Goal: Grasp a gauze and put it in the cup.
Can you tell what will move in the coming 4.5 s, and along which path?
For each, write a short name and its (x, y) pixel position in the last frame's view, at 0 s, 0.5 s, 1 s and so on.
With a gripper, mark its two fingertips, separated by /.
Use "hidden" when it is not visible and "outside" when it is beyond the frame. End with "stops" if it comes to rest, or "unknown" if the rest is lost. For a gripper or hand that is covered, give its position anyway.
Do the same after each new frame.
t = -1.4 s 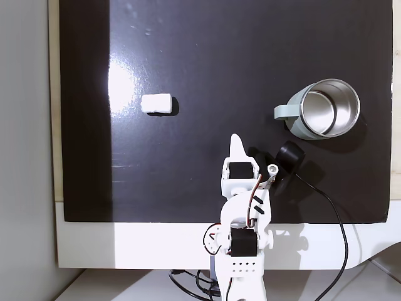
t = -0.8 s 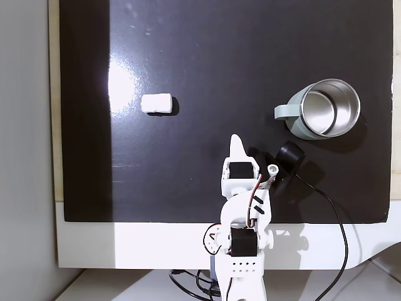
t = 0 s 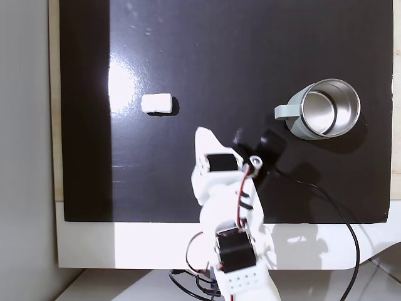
gripper: (200, 127)/(200, 127) (171, 102)/(176, 92) (155, 104)/(165, 78) (152, 115)/(158, 91) (149, 117)/(151, 107) (153, 107)/(154, 102) (185, 87)/(187, 82) (304, 90)/(308, 85) (336, 101)/(340, 96) (328, 107)/(333, 97)

